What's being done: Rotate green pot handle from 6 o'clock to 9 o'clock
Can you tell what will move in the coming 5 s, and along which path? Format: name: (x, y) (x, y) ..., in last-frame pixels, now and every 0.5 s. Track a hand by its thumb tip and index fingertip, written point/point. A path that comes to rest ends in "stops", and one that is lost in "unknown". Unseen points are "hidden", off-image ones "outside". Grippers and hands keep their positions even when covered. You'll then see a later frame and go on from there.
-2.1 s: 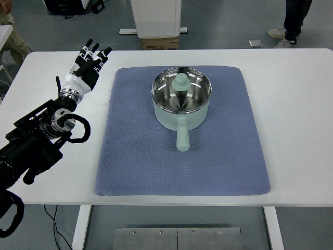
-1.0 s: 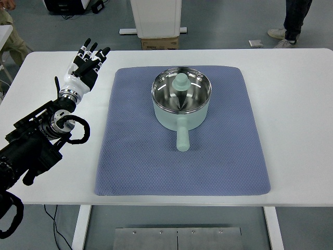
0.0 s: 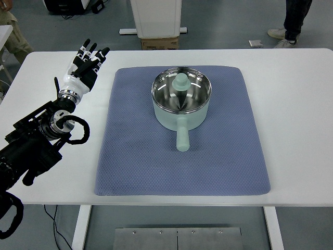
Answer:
black and white robot hand: (108, 49)/(89, 40) (96, 40)/(75, 28) (87, 29)/(66, 13) (95, 17)/(72, 0) (105, 16)/(85, 0) (117, 15)/(98, 0) (126, 20)/(110, 0) (135, 27)/(121, 0) (144, 36)/(135, 0) (152, 48)/(155, 0) (157, 54)/(169, 0)

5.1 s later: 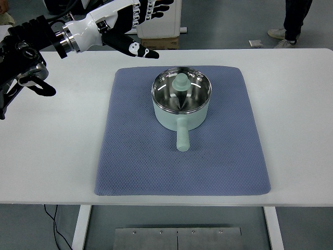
black and white robot hand: (158, 56)/(172, 0) (169, 80)/(193, 18) (172, 100)/(203, 43) (175, 106)/(209, 50) (179, 119)/(218, 64) (173, 141)/(217, 94) (173, 152)/(219, 110) (172, 162)/(219, 124) (171, 169)/(219, 135) (168, 174)/(217, 144) (162, 172)/(212, 145)

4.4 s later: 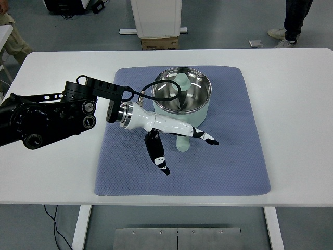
green pot with glass lid: (182, 102) (181, 102) (180, 102) (180, 102) (179, 102) (179, 103) (178, 102) (177, 102) (176, 101) (174, 100) (173, 98)
black and white robot hand: (169, 174)/(218, 144) (163, 172)/(213, 145) (157, 171)/(207, 146) (152, 169)/(202, 147) (147, 166)/(197, 147) (140, 167)/(191, 153) (134, 164)/(185, 151) (128, 160)/(179, 148) (123, 156)/(173, 145) (117, 149)/(167, 141) (111, 143)/(159, 135)

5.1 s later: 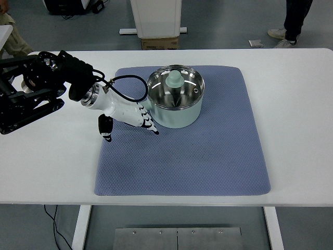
black and white robot hand: (110, 141)/(158, 133) (105, 135)/(153, 129) (100, 130)/(147, 124) (96, 126)/(143, 121) (97, 130)/(144, 124) (107, 137)/(154, 127) (125, 145)/(175, 128) (144, 153)/(196, 128) (160, 123)/(199, 80) (175, 84)/(199, 21) (151, 58)/(152, 4)

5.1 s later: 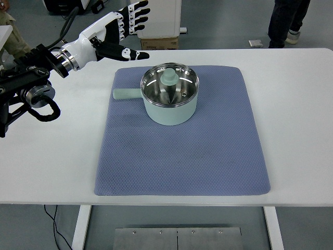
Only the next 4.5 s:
black and white robot hand: (148, 56)/(147, 2) (134, 48)/(122, 6) (123, 45)/(103, 12) (117, 42)/(93, 17) (113, 39)/(87, 21) (114, 40)/(87, 27) (120, 42)/(94, 30) (121, 41)/(95, 28) (123, 40)/(97, 28) (125, 38)/(99, 25)

